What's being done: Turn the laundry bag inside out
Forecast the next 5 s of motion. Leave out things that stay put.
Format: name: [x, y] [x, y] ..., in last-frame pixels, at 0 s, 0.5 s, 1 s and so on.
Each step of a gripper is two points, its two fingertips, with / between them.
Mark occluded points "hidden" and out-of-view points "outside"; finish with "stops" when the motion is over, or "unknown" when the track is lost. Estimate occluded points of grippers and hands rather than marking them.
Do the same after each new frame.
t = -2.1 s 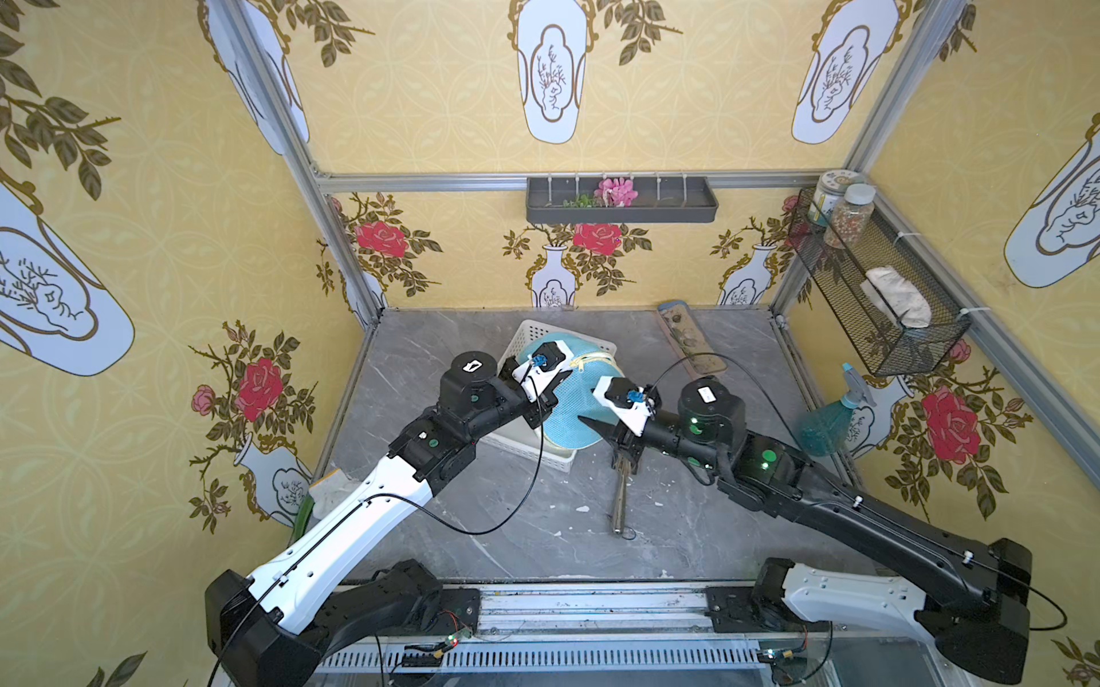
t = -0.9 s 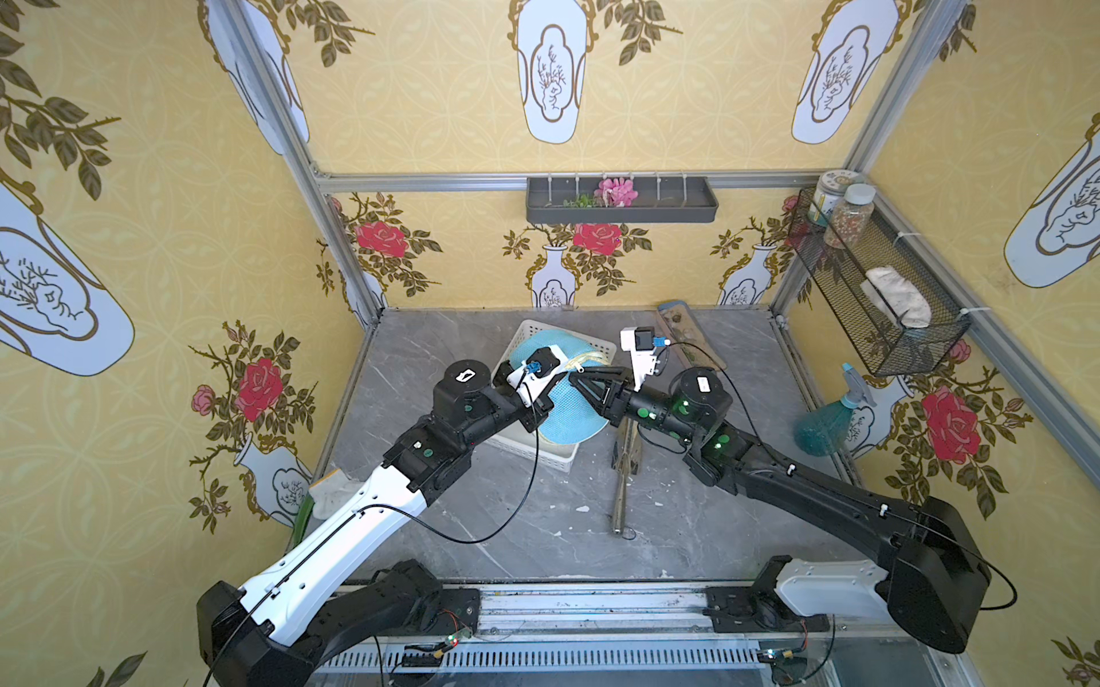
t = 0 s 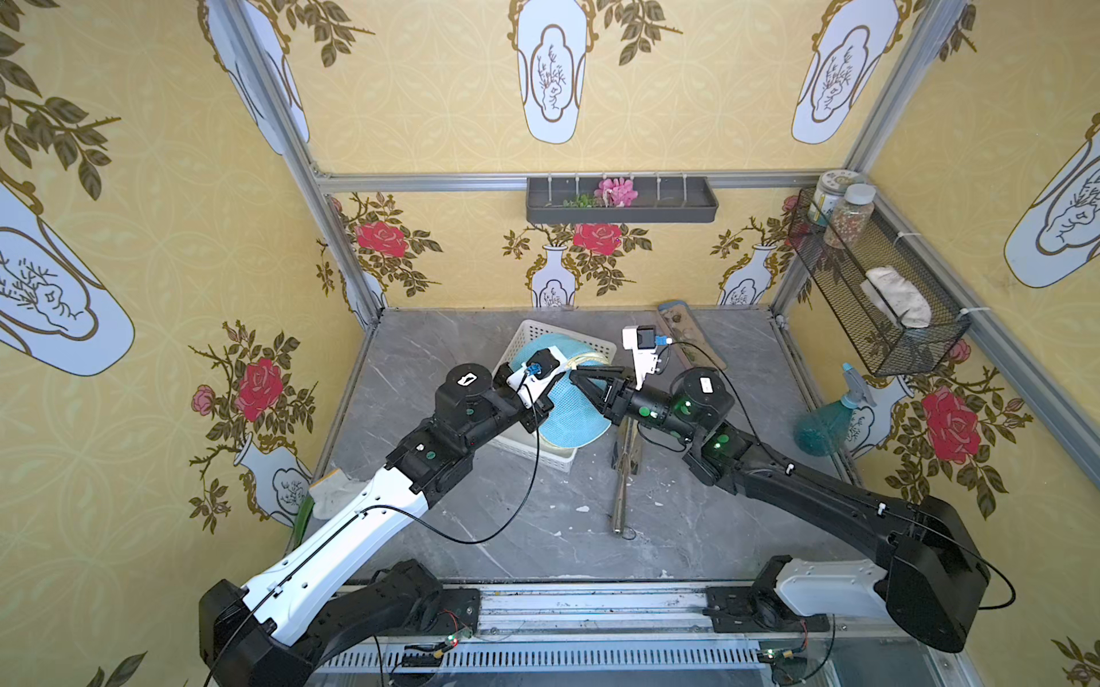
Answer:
robot's right gripper: [572, 373]/[575, 369] [580, 364]/[580, 363] [604, 357]/[606, 355] [562, 380]/[567, 375] [564, 369]/[565, 369] [576, 366]/[581, 362] [568, 372]/[571, 369] [566, 367]/[566, 367] [579, 364]/[580, 364] [615, 362]/[615, 362] [613, 375]/[630, 359]

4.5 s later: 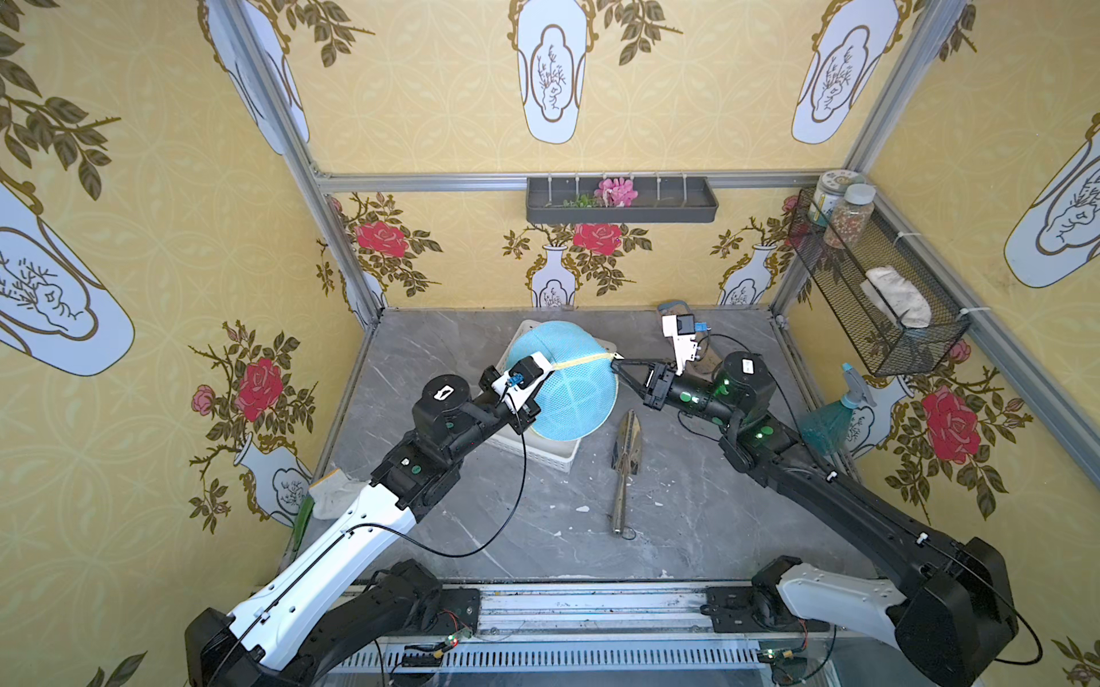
blue mesh laundry bag: [560, 381] [566, 390] [569, 398] [568, 403] [569, 406] [569, 415] [570, 418] [568, 427] [569, 424] [572, 414] [572, 414]
robot's left gripper: [547, 364]/[548, 366] [545, 364]/[546, 366] [553, 378]/[554, 380] [550, 386]/[551, 388] [547, 385]/[548, 387] [533, 362]/[554, 400] [552, 389]/[562, 424] [561, 405]/[561, 406] [549, 407]/[550, 408] [550, 396]/[550, 397] [550, 391]/[550, 392]
robot's right gripper: [614, 361]/[614, 361] [613, 375]/[626, 363] [594, 398]/[612, 366] [597, 397]/[612, 370] [597, 390]/[597, 389] [580, 405]/[580, 403] [573, 415]/[573, 412] [574, 417]/[576, 405] [613, 403]/[623, 387] [593, 406]/[594, 399] [589, 405]/[588, 401]

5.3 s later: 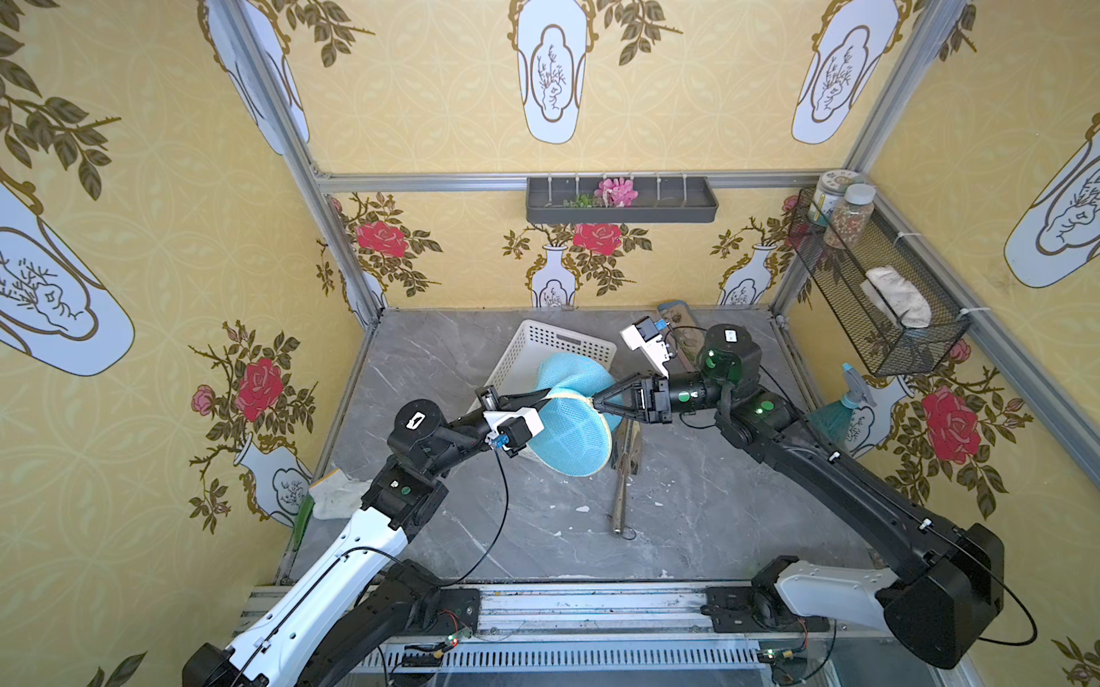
blue mesh laundry bag: [572, 414] [571, 409] [568, 391] [617, 387] [647, 406] [619, 426] [594, 415] [587, 403] [597, 396] [616, 406] [593, 405]
robot's left gripper: [549, 388]/[550, 389] [549, 385]/[549, 386] [541, 376]/[542, 378] [516, 356]/[531, 373] [551, 364]/[566, 397] [570, 370]/[580, 403] [578, 386]/[582, 400] [572, 391]/[572, 392] [563, 372]/[570, 387] [568, 367]/[580, 401] [578, 390]/[578, 392]
robot's right gripper: [593, 403]/[592, 400] [591, 399]/[591, 399] [614, 393]/[614, 393] [634, 376]/[634, 376] [609, 375]/[609, 375] [595, 393]/[595, 392] [593, 395]/[593, 394] [635, 379]/[635, 378] [630, 364]/[630, 364] [599, 380]/[600, 380] [593, 388]/[593, 387]

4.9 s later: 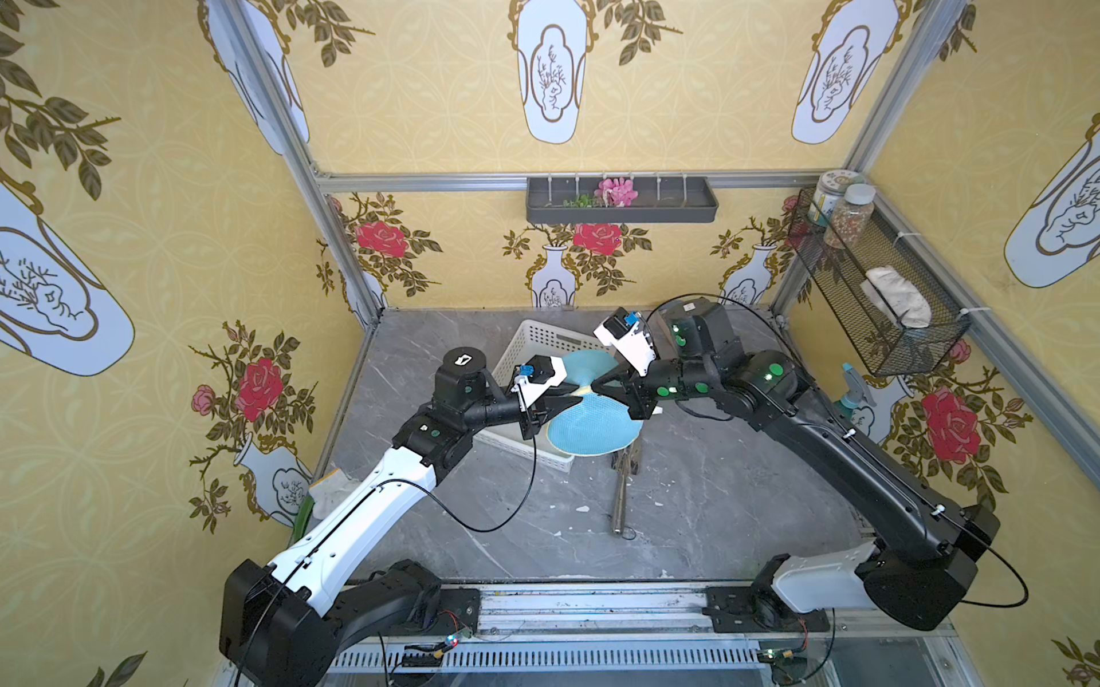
blue mesh laundry bag: [593, 404] [595, 410] [586, 394] [580, 387] [583, 398] [579, 413] [552, 451] [476, 524] [512, 502] stops
robot's left gripper: [576, 386]/[579, 396] [572, 389]/[573, 391] [558, 373]/[559, 374] [555, 363]/[556, 364] [565, 369]/[566, 370] [567, 377]/[567, 378] [499, 339]/[540, 383] [401, 349]/[458, 351] [418, 368]/[466, 361] [387, 410]/[429, 391] [396, 397]/[441, 391]
robot's right gripper: [593, 387]/[593, 387] [614, 380]/[615, 380] [637, 379]/[637, 379] [631, 384]/[642, 377] [598, 389]/[618, 364] [590, 382]/[592, 379] [580, 436]/[581, 435] [504, 477]/[505, 477] [539, 456]/[559, 463] [731, 378]/[770, 402] [710, 390]/[750, 398]

